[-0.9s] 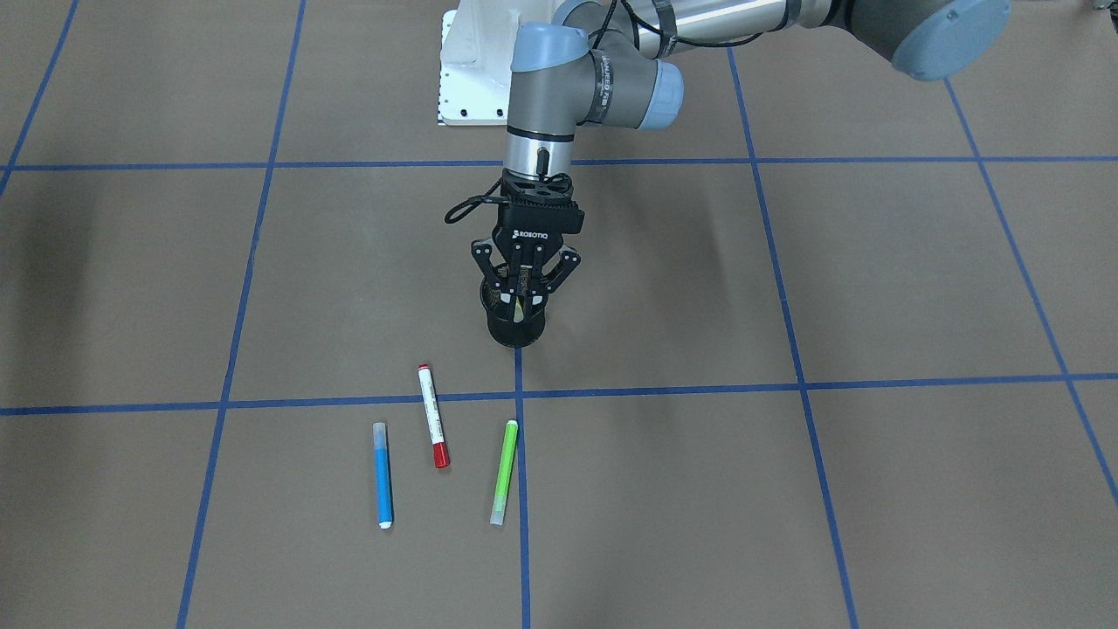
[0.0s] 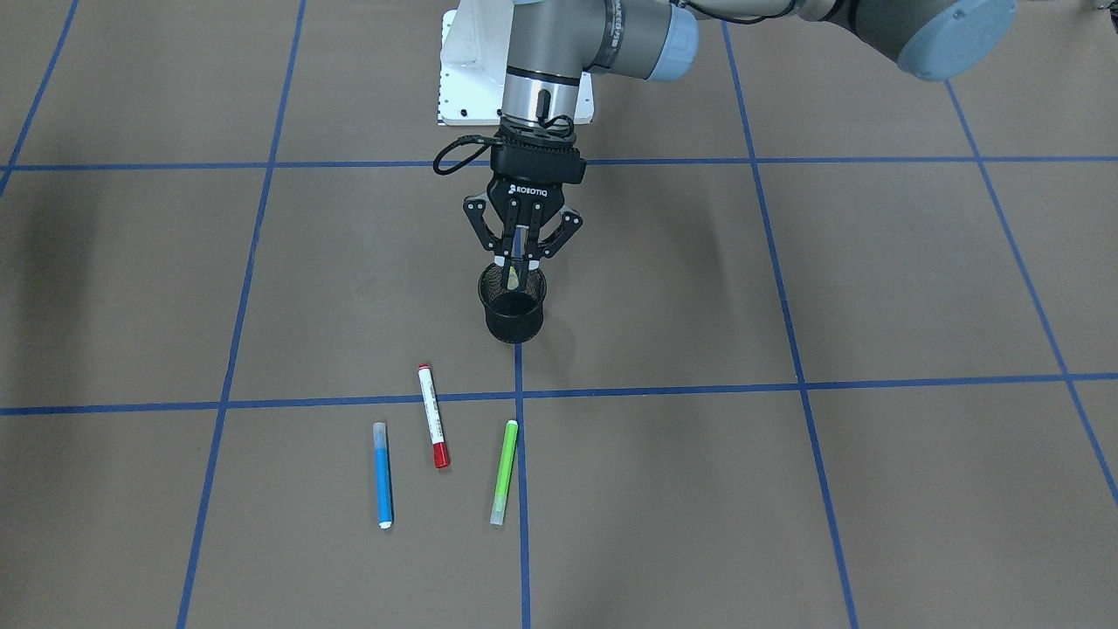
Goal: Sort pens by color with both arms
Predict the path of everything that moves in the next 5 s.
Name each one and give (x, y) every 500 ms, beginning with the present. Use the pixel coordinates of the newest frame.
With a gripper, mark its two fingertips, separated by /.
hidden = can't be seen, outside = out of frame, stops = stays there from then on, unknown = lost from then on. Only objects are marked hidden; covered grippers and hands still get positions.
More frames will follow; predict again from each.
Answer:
yellow highlighter pen: (514, 278) (543, 287) (571, 297) hidden hidden hidden hidden hidden hidden hidden (533, 456)
robot's left gripper: (519, 290)/(506, 289) (541, 296)/(527, 295) (575, 323)/(562, 323) (581, 344)/(568, 345) (583, 401)/(569, 403) (596, 435)/(583, 438) (584, 452)/(571, 455) (575, 466)/(561, 470) (572, 461)/(559, 464) (576, 463)/(559, 467) (607, 458)/(536, 472)

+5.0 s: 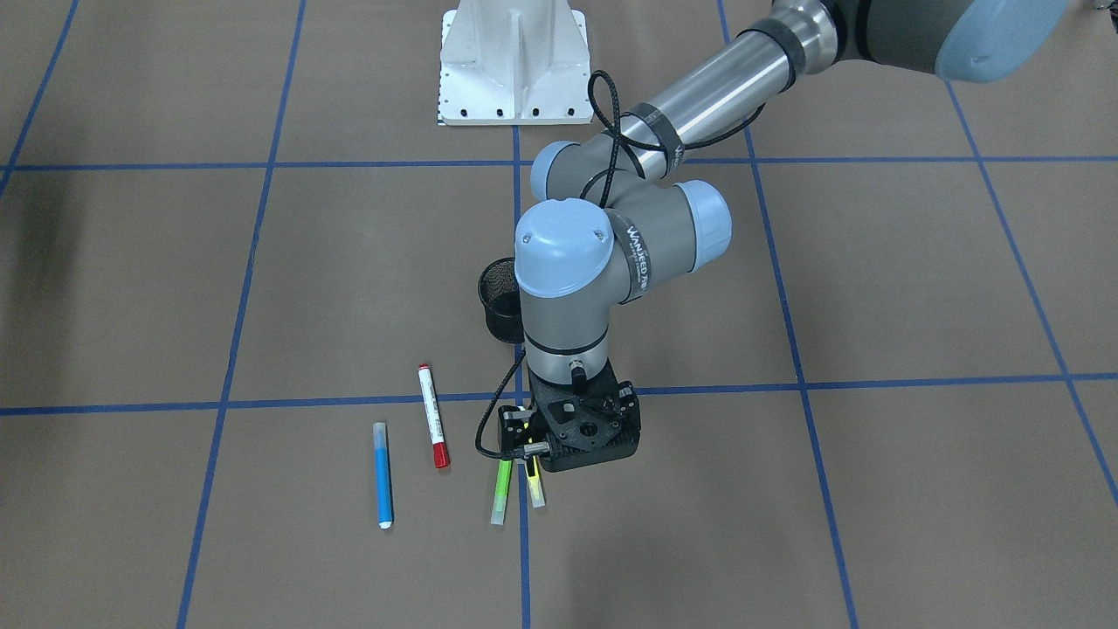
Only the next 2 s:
robot's left gripper: (605, 457)/(537, 471) (688, 474)/(607, 486) (892, 490)/(803, 498) outside/(1087, 475) outside

